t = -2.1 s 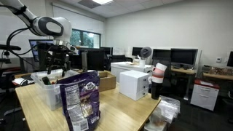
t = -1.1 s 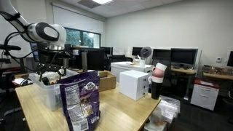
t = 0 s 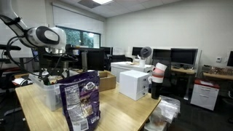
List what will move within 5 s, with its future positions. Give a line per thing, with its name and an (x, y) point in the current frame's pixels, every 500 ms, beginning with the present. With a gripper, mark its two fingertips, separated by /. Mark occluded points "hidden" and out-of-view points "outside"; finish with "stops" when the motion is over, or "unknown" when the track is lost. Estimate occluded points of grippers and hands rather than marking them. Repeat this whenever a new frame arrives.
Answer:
translucent bottle with green top: (50, 91) (51, 91) (51, 91) (51, 91) (51, 91) (52, 86) (53, 82) (54, 77) (59, 68) (69, 62) (82, 56)
gripper: (63, 86)/(45, 87) (64, 89)/(46, 90) (62, 90)/(47, 92) (60, 92)/(48, 93) (57, 91)/(46, 91) (55, 89)/(44, 89) (56, 85)/(45, 85) (60, 75)/(50, 75) (65, 66)/(55, 66) (73, 59)/(65, 59) (88, 54)/(80, 55)

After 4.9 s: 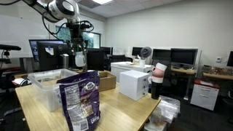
translucent bottle with green top: (80, 56) (90, 56) (97, 57) (99, 63) (98, 72) (96, 80) hidden hidden hidden hidden hidden
gripper: (83, 55)/(75, 56) (94, 54)/(86, 55) (102, 55)/(94, 56) (104, 60)/(96, 61) (102, 70)/(94, 70) (100, 82)/(91, 82) (98, 86)/(90, 86) (98, 87)/(90, 87) stops

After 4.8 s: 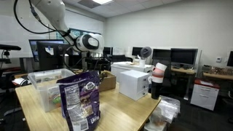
gripper: (97, 88)/(89, 88) (97, 88)/(89, 88) (99, 87)/(88, 87) (99, 79)/(86, 79) (95, 70)/(82, 70) (85, 69)/(74, 69) (69, 78)/(66, 77) (58, 81)/(58, 81) (49, 80)/(49, 80) (49, 79)/(49, 79) (48, 78)/(48, 78)

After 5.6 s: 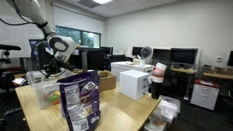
gripper: (46, 78)/(46, 78) (44, 77)/(43, 77) (42, 77)/(42, 77) (53, 77)/(52, 77) (66, 71)/(65, 71) (74, 68)/(74, 68) (82, 64)/(81, 64) (88, 63)/(88, 63) (83, 68)/(82, 68) (75, 65)/(75, 65) (78, 59)/(78, 59)

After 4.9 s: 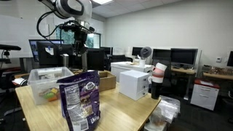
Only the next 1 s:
gripper: (78, 60)/(77, 60) (76, 55)/(75, 55) (71, 60)/(68, 59)

